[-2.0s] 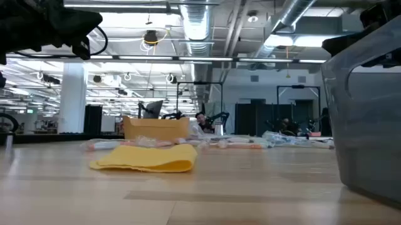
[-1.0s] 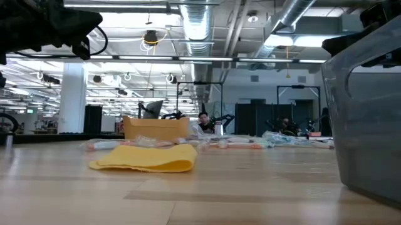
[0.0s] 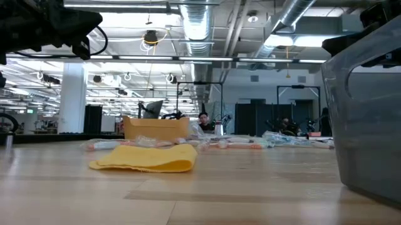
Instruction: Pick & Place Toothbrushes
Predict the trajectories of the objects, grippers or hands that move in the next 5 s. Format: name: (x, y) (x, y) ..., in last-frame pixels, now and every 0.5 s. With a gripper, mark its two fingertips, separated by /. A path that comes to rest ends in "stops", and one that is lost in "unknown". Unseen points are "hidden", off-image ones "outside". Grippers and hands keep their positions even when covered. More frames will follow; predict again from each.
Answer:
robot's left gripper: (103, 21)/(102, 20) (103, 21)/(102, 20) outside outside outside outside stops
robot's right gripper: (323, 45)/(322, 46) (323, 45)/(322, 46) (316, 54)/(316, 55) (314, 55)/(314, 56) (314, 55)/(314, 55) (317, 23)/(316, 25) outside outside outside outside outside

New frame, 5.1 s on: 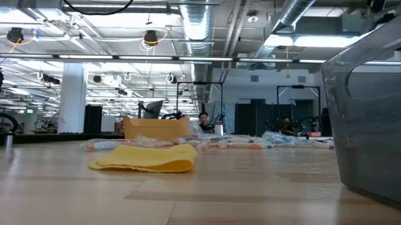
robot's left gripper: outside outside outside outside outside outside (138, 40)/(138, 40) (141, 86)/(141, 86) (101, 125)/(101, 125) (119, 113)/(119, 113) (144, 106)/(144, 106)

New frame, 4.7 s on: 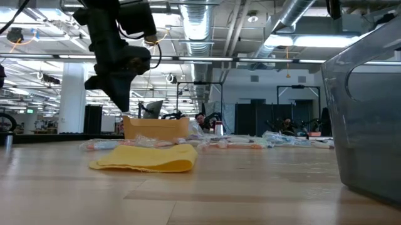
wrapped orange and white toothbrush: (119, 144) (119, 144) (119, 144) (119, 144) (119, 144) (118, 143) (112, 114) (104, 78) (96, 42) hidden hidden
robot's left gripper: (127, 111)/(127, 111) (144, 106)/(144, 106) (140, 114)/(142, 113) (126, 135)/(134, 134) (122, 145)/(130, 145) (121, 147)/(127, 148) (122, 148)/(124, 148) (124, 116)/(124, 115) (108, 56)/(109, 55) outside outside
robot's right gripper: outside outside outside outside outside outside outside outside (294, 1)/(294, 2) (303, 7)/(303, 8) (305, 8)/(305, 9)

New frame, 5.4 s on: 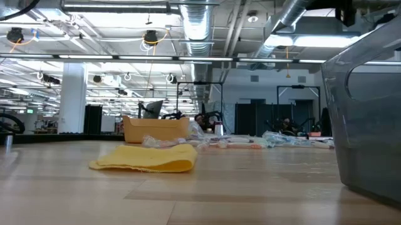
white plastic bin: hidden hidden (3, 112) (21, 114) (46, 116) (52, 117) stops
robot's left gripper: outside outside outside outside (50, 114)/(50, 114) (53, 114)/(55, 114) (50, 115)/(59, 113) (72, 73)/(83, 67) outside outside (189, 26)/(191, 22)

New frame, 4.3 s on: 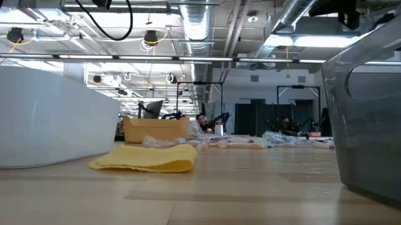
robot's left gripper: outside (176, 12)/(180, 5) (193, 54)/(193, 54) (172, 74)/(172, 74) (161, 107)/(161, 107) (188, 94)/(188, 93) (205, 77)/(205, 76) (205, 76)/(206, 76) (207, 74)/(208, 74) (209, 73)/(209, 72) (210, 71)/(210, 71)
robot's right gripper: (309, 15)/(309, 16) (309, 15)/(309, 16) (309, 15)/(309, 16) (309, 15)/(309, 16) (307, 17)/(308, 18) (302, 27)/(303, 28) (294, 41)/(295, 42) stops

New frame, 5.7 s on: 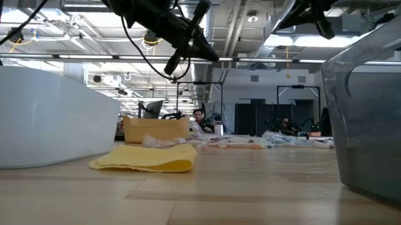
robot's left gripper: (219, 58)/(219, 58) (223, 51)/(223, 51) (226, 44)/(227, 43) (229, 39)/(229, 38) (230, 36)/(230, 35) (231, 34)/(231, 33) (231, 33)/(231, 32) (231, 33)/(231, 32) (232, 32)/(232, 31) (233, 29)/(233, 29) (233, 27)/(234, 26)
robot's right gripper: (278, 27)/(279, 29) (280, 60)/(281, 61) (308, 106)/(312, 106) (312, 126)/(326, 124) (316, 130)/(328, 128) (316, 130)/(327, 128) (312, 114)/(317, 114) (289, 89)/(290, 87) (292, 90)/(294, 89) (309, 109)/(310, 109) (315, 123)/(315, 123)

